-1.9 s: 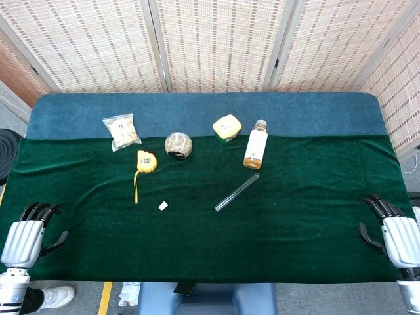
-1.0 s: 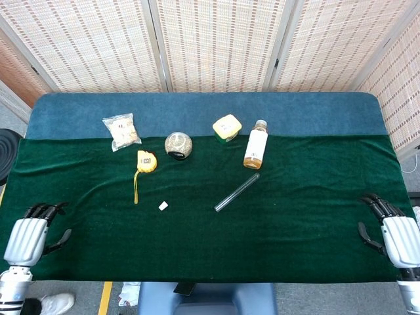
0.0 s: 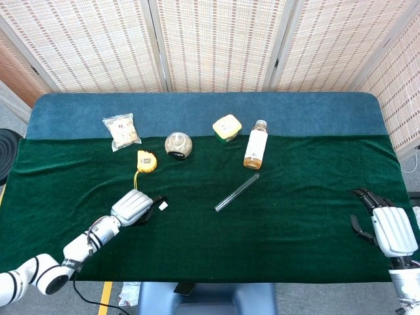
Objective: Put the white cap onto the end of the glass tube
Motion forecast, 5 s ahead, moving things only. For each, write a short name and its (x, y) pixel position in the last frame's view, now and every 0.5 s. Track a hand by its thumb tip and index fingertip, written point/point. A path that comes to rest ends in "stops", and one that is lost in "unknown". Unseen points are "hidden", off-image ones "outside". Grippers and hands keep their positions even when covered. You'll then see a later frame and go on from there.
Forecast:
white cap: (163, 206) (163, 206) (161, 207) (156, 211) (156, 211) (156, 211) (156, 211) (156, 211) (156, 210) (148, 206) (137, 206)
left robot hand: (152, 210)/(166, 198) (160, 211)/(171, 199) (155, 209)/(164, 201) (149, 213)/(157, 205) (150, 217)/(157, 201) (154, 217)/(161, 199) (156, 215)/(162, 199) (156, 215)/(160, 199) (157, 213)/(161, 198) (147, 210)/(149, 196) (136, 211)/(138, 198)
right robot hand: (352, 215)/(349, 191) (354, 215)/(356, 191) (354, 216)/(355, 192) (354, 217)/(354, 192) (355, 218)/(354, 193) (356, 218)/(355, 194) (357, 218)/(357, 194) (357, 218)/(358, 194) (358, 219)/(358, 194) (330, 214)/(326, 189) (287, 206)/(276, 183)

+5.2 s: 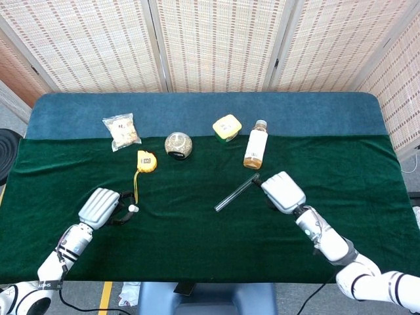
white cap: (133, 208) (132, 208) (131, 208) (130, 209) (128, 206) (130, 199) (140, 193) (152, 194) (161, 196) (166, 197) (168, 197)
clear glass tube: (237, 192) (237, 192) (237, 192) (238, 194) (237, 195) (228, 196) (216, 199) (205, 199) (200, 198) (197, 196) (196, 196)
left robot hand: (132, 213)/(134, 199) (131, 212)/(133, 199) (129, 212)/(131, 199) (128, 212)/(130, 200) (126, 211)/(127, 199) (127, 204)/(129, 193) (137, 198)/(138, 187) (148, 199)/(149, 188) (158, 201)/(158, 190) (164, 201)/(164, 191) (165, 202)/(165, 192)
right robot hand: (268, 202)/(253, 180) (247, 196)/(236, 181) (241, 196)/(233, 186) (240, 197)/(233, 189) (238, 198)/(231, 190) (229, 200)/(225, 189) (213, 203)/(211, 192) (200, 204)/(200, 194) (194, 203)/(194, 193) (191, 201)/(191, 192) (190, 201)/(190, 192)

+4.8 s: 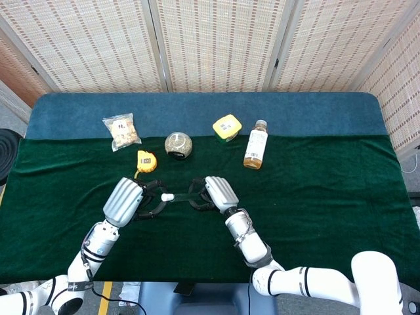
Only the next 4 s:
white cap: (168, 197) (168, 197) (167, 198) (167, 199) (168, 199) (166, 199) (170, 198) (190, 196) (191, 200)
clear glass tube: (196, 196) (195, 196) (194, 196) (192, 196) (191, 198) (190, 198) (196, 193) (215, 190) (217, 194)
left robot hand: (165, 201)/(165, 192) (165, 202)/(165, 192) (164, 203)/(165, 192) (165, 203)/(165, 193) (165, 204)/(166, 194) (164, 203)/(165, 193) (155, 205)/(156, 167) (143, 206)/(144, 165) (141, 207)/(141, 166)
right robot hand: (190, 201)/(190, 192) (189, 200)/(189, 192) (187, 200)/(188, 192) (185, 201)/(186, 192) (183, 202)/(184, 193) (182, 202)/(182, 193) (192, 198)/(193, 188) (219, 194)/(219, 184) (221, 197)/(219, 187)

